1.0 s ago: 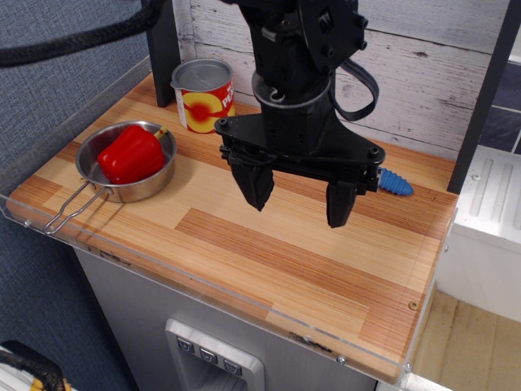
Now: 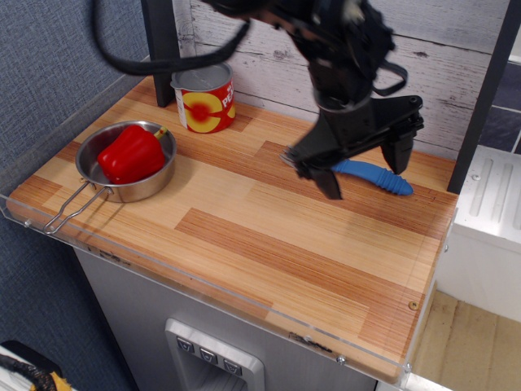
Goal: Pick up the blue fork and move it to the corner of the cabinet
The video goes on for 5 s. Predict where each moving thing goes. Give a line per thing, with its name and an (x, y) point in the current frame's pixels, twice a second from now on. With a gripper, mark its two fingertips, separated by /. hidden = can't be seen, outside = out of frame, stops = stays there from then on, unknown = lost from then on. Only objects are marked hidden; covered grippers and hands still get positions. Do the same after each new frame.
blue-handled fork: (348, 169) (348, 169) (348, 169) (348, 168) (349, 166) (348, 166) (332, 163) (330, 205) (337, 267) (349, 280) (348, 297)
black robot gripper: (336, 199)/(399, 173) (369, 197)/(412, 156) (387, 203)/(419, 160) (374, 189)/(399, 153) (361, 189)/(381, 161) (363, 187)/(373, 171) (347, 187)/(363, 169) (337, 231)/(360, 212) (339, 297)/(366, 281) (346, 311)/(377, 299) (344, 327)/(377, 314)

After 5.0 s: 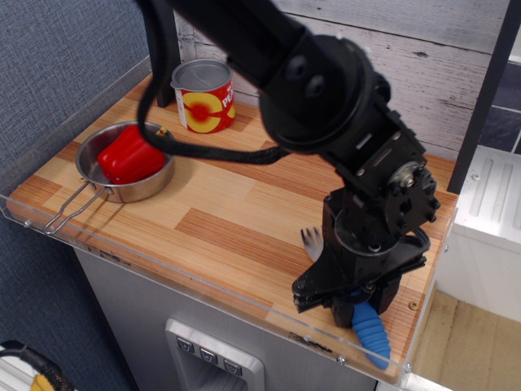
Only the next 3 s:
black robot gripper: (344, 327)/(377, 314) (331, 332)/(384, 311) (326, 320)/(392, 294) (323, 282)/(393, 266) (322, 237)/(396, 239) (301, 191)/(368, 188) (311, 151)/(370, 147)

